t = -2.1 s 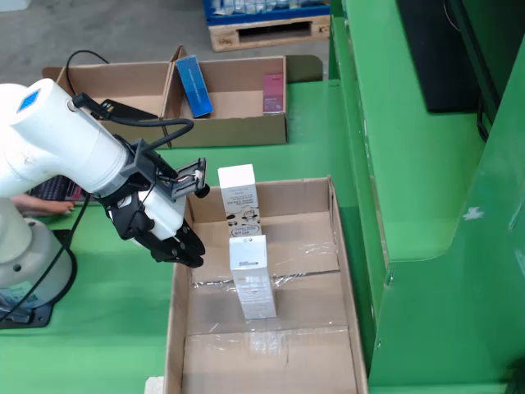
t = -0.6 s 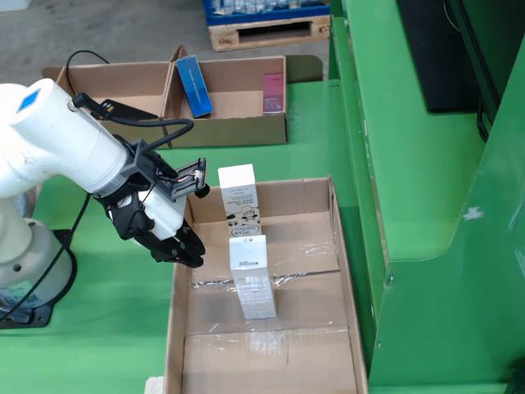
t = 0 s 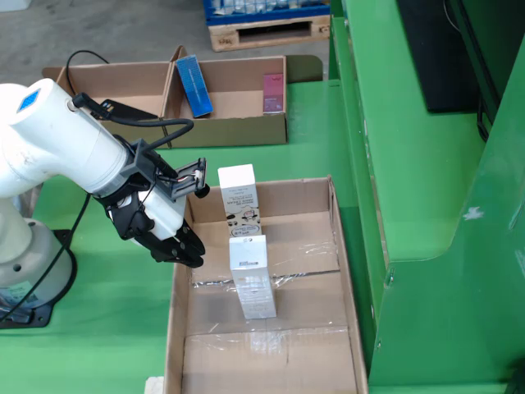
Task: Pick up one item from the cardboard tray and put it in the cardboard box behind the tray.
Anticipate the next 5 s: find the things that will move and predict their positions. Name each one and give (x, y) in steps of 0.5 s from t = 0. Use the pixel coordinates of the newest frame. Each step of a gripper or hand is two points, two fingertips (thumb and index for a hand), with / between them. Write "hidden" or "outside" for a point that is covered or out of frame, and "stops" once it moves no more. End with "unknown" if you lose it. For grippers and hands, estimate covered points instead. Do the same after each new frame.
black smartphone with charging cable: (126, 114) (126, 114) (126, 114) (126, 114) (126, 114) (126, 114) (126, 114) (126, 114) (126, 114) (126, 114) (100, 68)
smartphone in light case: hidden hidden hidden hidden hidden hidden hidden hidden hidden (23, 197) (60, 182)
hand on the right: outside (18, 33)/(43, 30) (96, 98)/(127, 97) outside outside outside outside (56, 46)/(87, 42) (77, 82)/(116, 74) (98, 118)/(145, 105) (68, 79)/(116, 58)

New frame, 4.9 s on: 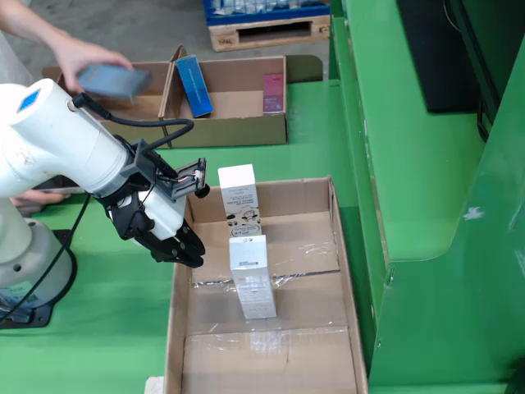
black smartphone with charging cable: (113, 80) (46, 16) (34, 6) hidden hidden hidden hidden hidden hidden hidden hidden
hand on the left: (66, 196)/(57, 188) (56, 191)/(54, 181) (33, 7)/(52, 7) (21, 4)/(37, 3) (11, 2)/(24, 0) (6, 3)/(18, 0) (3, 3)/(14, 0) (4, 3)/(16, 0) (4, 3)/(18, 0) (23, 2)/(43, 0) (37, 2)/(59, 0)
hand on the right: (77, 90)/(131, 67) (31, 35)/(56, 23) (20, 10)/(41, 8) outside outside outside outside outside outside outside outside
robot's right gripper: (201, 241)/(198, 271) (201, 241)/(198, 271) (201, 241)/(198, 271) (201, 241)/(198, 271) (201, 241)/(198, 271) (198, 228)/(194, 280) (193, 213)/(185, 287) (191, 211)/(184, 288) (191, 211)/(184, 288) (201, 204)/(194, 278) (208, 210)/(200, 279)

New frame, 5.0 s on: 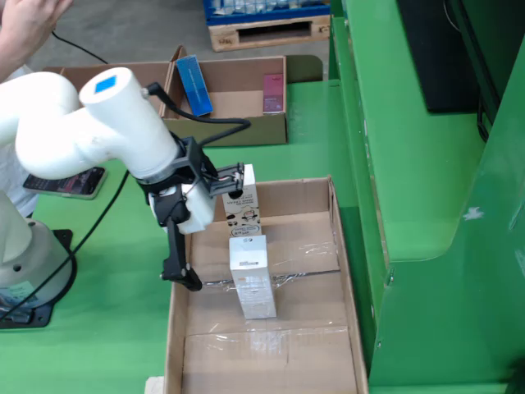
cow-print cream carton: (241, 205) (244, 205) (253, 204) (279, 203) (290, 209) stops
hand on the left: (37, 2)/(59, 0) (43, 2)/(64, 0) (44, 2)/(65, 0) (40, 2)/(60, 0) (37, 2)/(57, 0) (33, 2)/(53, 0) (31, 9)/(49, 0) (38, 20)/(60, 1) (38, 16)/(61, 1) (36, 10)/(57, 0) (46, 5)/(63, 0)
robot's right gripper: (208, 210)/(200, 279) (216, 221)/(209, 287) (232, 231)/(228, 296) (251, 227)/(248, 294) (266, 197)/(264, 268) (267, 195)/(265, 267) (267, 195)/(265, 267) (273, 200)/(273, 269) (277, 213)/(278, 280) stops

